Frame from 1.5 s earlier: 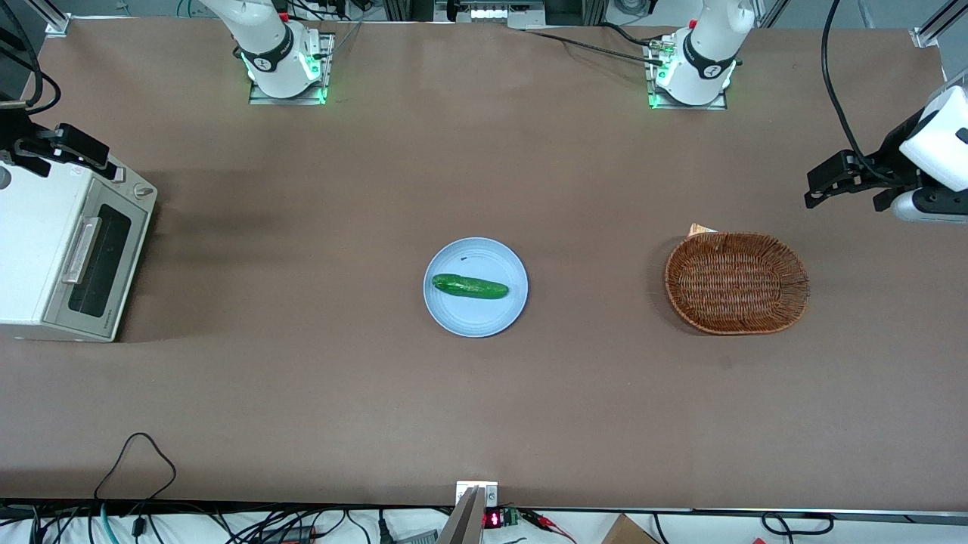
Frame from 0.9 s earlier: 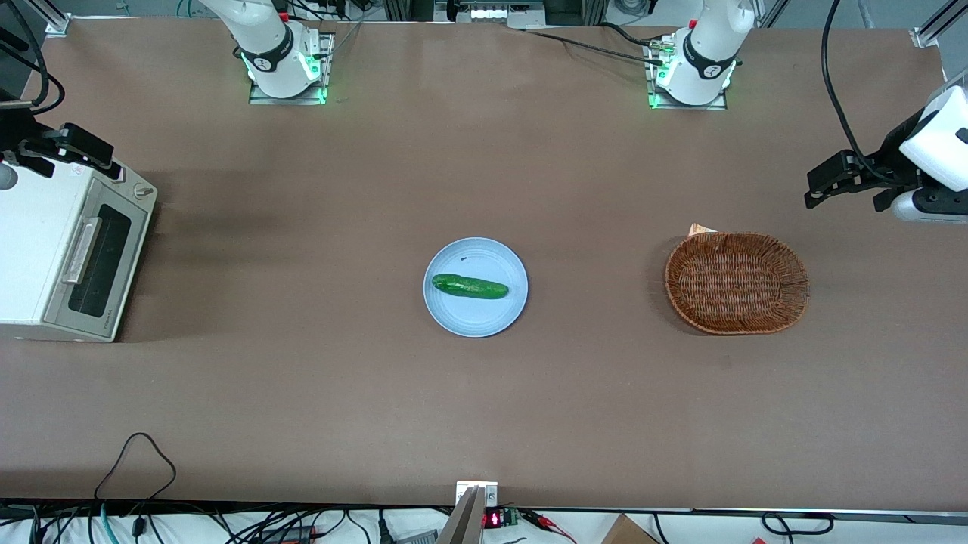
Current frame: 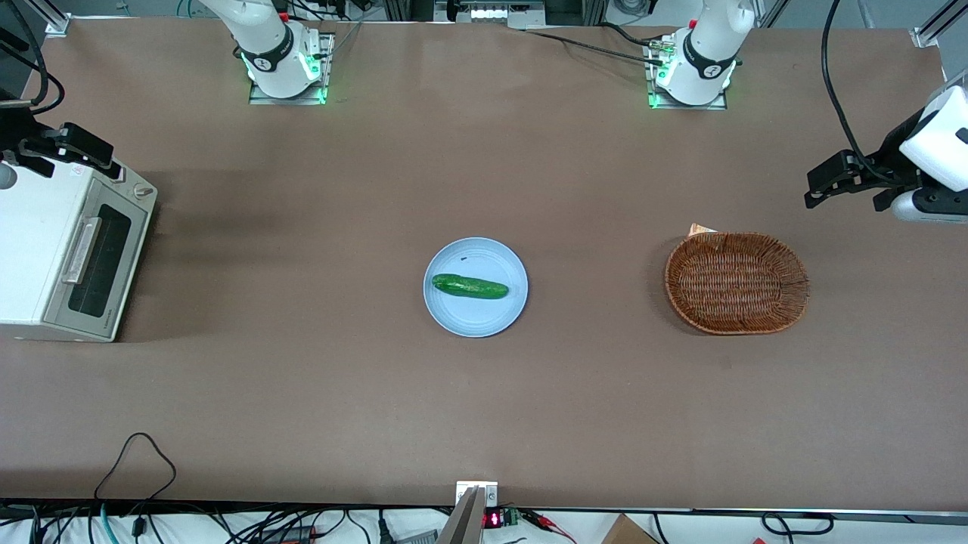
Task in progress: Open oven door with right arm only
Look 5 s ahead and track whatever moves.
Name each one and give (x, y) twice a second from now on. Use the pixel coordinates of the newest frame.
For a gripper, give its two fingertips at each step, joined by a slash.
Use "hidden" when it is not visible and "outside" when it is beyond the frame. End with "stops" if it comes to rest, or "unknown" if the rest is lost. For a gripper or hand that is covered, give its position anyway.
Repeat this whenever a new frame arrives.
gripper: (56, 172)/(116, 174) (55, 172)/(115, 174) (78, 177)/(103, 177) (90, 177)/(91, 177) (69, 181)/(69, 181) (59, 230)/(60, 230) (62, 240)/(63, 240) (77, 249)/(78, 249) (71, 256)/(72, 256) (74, 258)/(74, 258) (79, 260)/(79, 260)

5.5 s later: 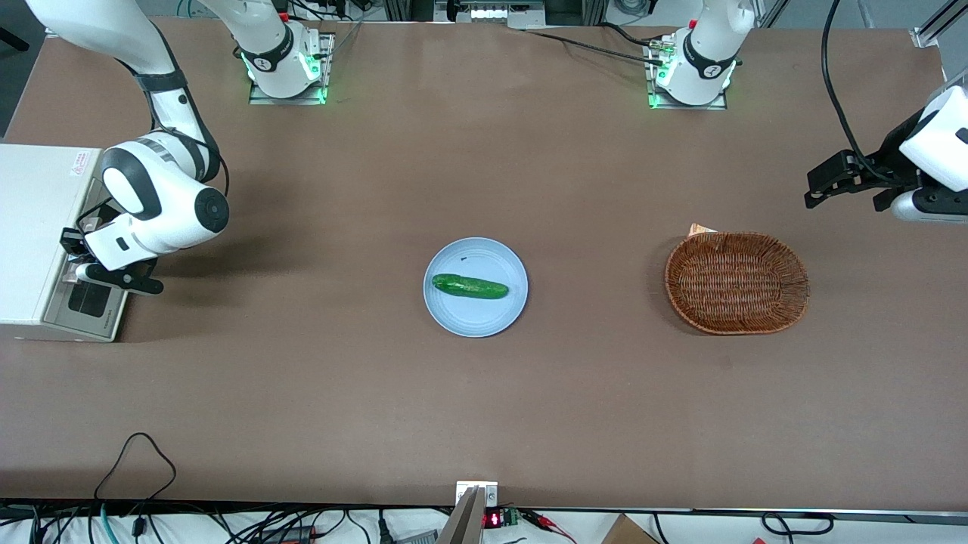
oven door: (98, 260) (98, 260) (99, 260) (103, 260) (112, 261) (123, 262) (135, 264) (143, 267) (149, 270) stops
gripper: (73, 259)/(73, 259) (75, 258)/(76, 258) (75, 258)/(76, 258) (84, 261)/(84, 261) (102, 265)/(102, 266) (126, 271)/(126, 271) (148, 276)/(149, 277) (165, 281)/(166, 281) (176, 284)/(176, 284) (184, 287)/(185, 287) (189, 286)/(189, 286)

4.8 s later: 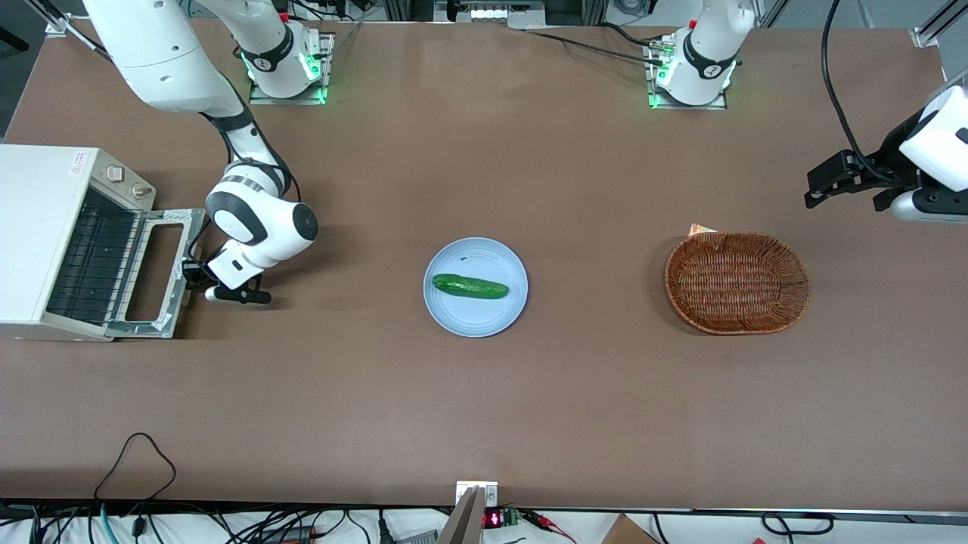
gripper: (187, 287)/(188, 287) (191, 286)/(191, 286) (195, 288)/(195, 288) (195, 288)/(196, 288) (200, 285)/(201, 285) (219, 288)/(219, 288) (230, 285)/(230, 285) (203, 265)/(212, 265) (144, 254)/(179, 252) (82, 216)/(140, 214) (87, 190)/(147, 187)

